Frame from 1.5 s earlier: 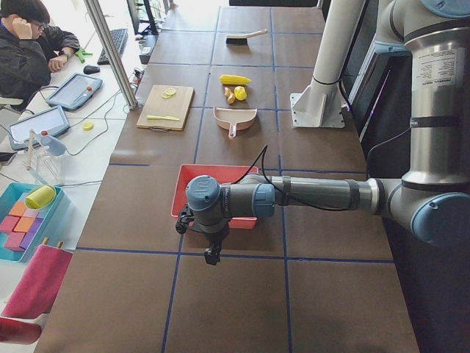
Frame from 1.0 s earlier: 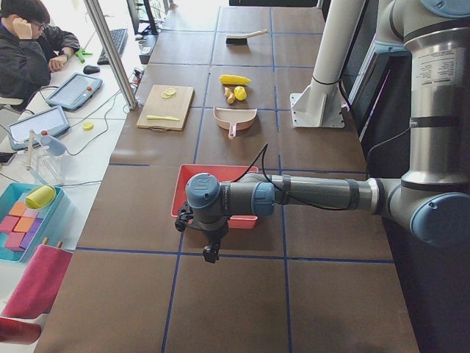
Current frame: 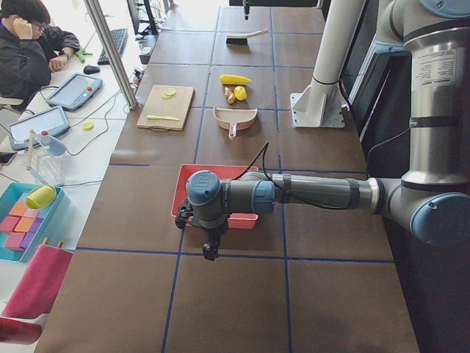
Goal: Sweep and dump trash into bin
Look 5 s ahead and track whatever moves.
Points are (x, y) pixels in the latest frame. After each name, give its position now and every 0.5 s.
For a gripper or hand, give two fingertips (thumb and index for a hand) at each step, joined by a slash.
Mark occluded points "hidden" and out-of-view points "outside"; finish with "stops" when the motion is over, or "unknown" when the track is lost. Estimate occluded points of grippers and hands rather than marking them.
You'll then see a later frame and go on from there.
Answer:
hand on the left: (29, 24)/(26, 20) (47, 33)/(47, 34) (66, 43)/(68, 47) (74, 48)/(78, 54) stops
hand on the right: (52, 61)/(51, 71) (57, 57)/(59, 66) (62, 53)/(66, 61) stops
robot's left gripper: (216, 256)/(225, 231) (216, 255)/(225, 231) (216, 255)/(225, 230) (216, 255)/(225, 230) (216, 254)/(225, 230) (208, 247)/(218, 224) (184, 227)/(199, 206) (175, 204)/(193, 186) (180, 167)/(201, 157) (198, 132)/(218, 127) (214, 122)/(233, 119)
robot's right gripper: (246, 21)/(246, 15) (251, 33)/(250, 27) (254, 40)/(253, 33) (256, 42)/(255, 36) (256, 42)/(256, 40) stops

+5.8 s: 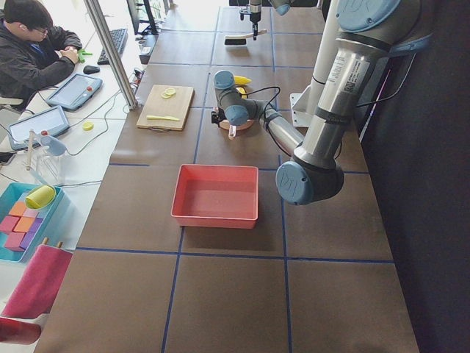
hand brush with black bristles: (242, 38) (242, 38) (242, 38) (242, 38) (242, 38) (242, 38) (242, 38) (242, 41) (240, 46) (239, 52) (237, 60)
robot's left gripper: (220, 127)/(238, 126) (227, 132)/(244, 132) (228, 135)/(245, 135) (227, 137)/(242, 136) (230, 136)/(236, 136) (229, 134)/(235, 134) stops
robot's right gripper: (255, 42)/(255, 40) (255, 42)/(255, 40) (255, 42)/(255, 40) (256, 42)/(255, 40) (256, 42)/(255, 40) (256, 42)/(255, 40) (256, 42)/(255, 40) (255, 42)/(255, 40) (255, 43)/(255, 41) (253, 51)/(253, 49) (250, 64)/(251, 62)

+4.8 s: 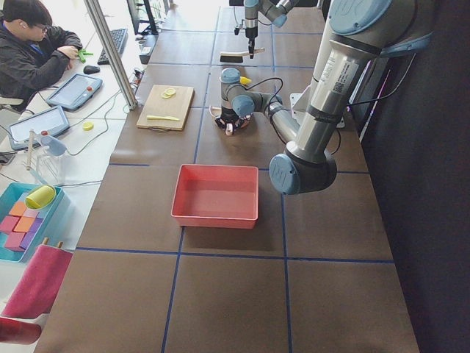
hand brush with black bristles: (238, 56) (237, 66) (239, 70) (241, 75) (244, 79) (246, 84) (248, 87) (249, 89) (249, 92) (249, 94) (249, 96)
yellow corn cob: (235, 79) (235, 79) (235, 80) (235, 82) (234, 85) (234, 88) (234, 91) (234, 94) (233, 97) (232, 99) (232, 102)
hand on the left: (73, 48)/(78, 54) (71, 45)/(76, 51) (72, 46)/(77, 52) (70, 46)/(75, 53) (64, 47)/(69, 52) (59, 47)/(64, 52) (65, 47)/(71, 53) (72, 48)/(77, 54) (72, 50)/(77, 56) (72, 52)/(77, 59) (72, 53)/(76, 61)
robot's right gripper: (252, 59)/(252, 57) (250, 71)/(251, 69) (253, 76)/(254, 74) (256, 78)/(256, 76) (259, 83)/(259, 81) (262, 88)/(262, 86) (263, 91)/(263, 89) (264, 94)/(265, 92) (265, 97)/(265, 94) (264, 100)/(264, 98) (263, 104)/(263, 101)

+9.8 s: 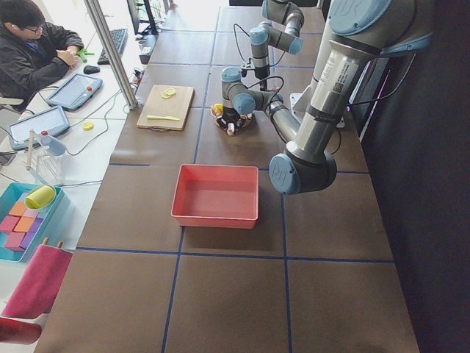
hand brush with black bristles: (250, 94) (248, 90) (246, 87) (244, 84) stops
beige dustpan: (232, 116) (232, 115) (231, 114) (230, 111) (227, 108) (216, 115) (204, 122) (193, 130) (182, 148) (185, 164) (187, 180)
yellow corn cob: (230, 107) (229, 106) (229, 104) (228, 101) (224, 97) (213, 103) (201, 109) (189, 116) (177, 134) (180, 150) (183, 165)
tan ginger root: (220, 112) (220, 110) (219, 109) (218, 107) (215, 103) (203, 110) (191, 117) (178, 126) (167, 144) (170, 160) (173, 176)
lumpy yellow toy potato: (245, 114) hidden hidden hidden hidden hidden hidden hidden hidden hidden (201, 193)
robot's left gripper: (228, 133)/(234, 134) (228, 133)/(234, 133) (227, 133)/(233, 133) (228, 130)/(234, 130) (226, 125)/(232, 124) (217, 126)/(223, 125) (202, 140)/(209, 140) (189, 161)/(197, 161) (177, 181)/(186, 181) (174, 203)/(182, 204) (177, 218)/(186, 220)
robot's right gripper: (264, 101)/(265, 98) (261, 93)/(261, 90) (258, 89)/(258, 86) stops

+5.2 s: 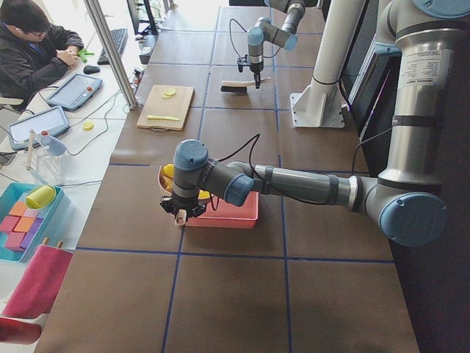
beige dustpan: (188, 188) (188, 193) (188, 198) (188, 201) (187, 201) (186, 200) stops
yellow corn cob: (184, 172) (190, 178) (196, 184) (201, 188) (206, 186) (212, 184) (216, 183) stops
tan ginger root: (174, 184) (184, 187) (194, 189) (203, 191) (210, 193) (216, 194) (219, 194) stops
lumpy yellow toy potato: (201, 193) (203, 197) (204, 202) (205, 205) (204, 206) (203, 206) (203, 205) (205, 203) (206, 202) (206, 201) (200, 202)
robot's left gripper: (175, 221)/(184, 223) (170, 227)/(179, 230) (166, 227)/(175, 231) (165, 226)/(174, 229) (159, 225)/(168, 229) (157, 223)/(166, 227) (157, 216)/(164, 221) (156, 213)/(164, 218) (160, 211)/(168, 216) (156, 214)/(165, 219) (155, 213)/(164, 218)

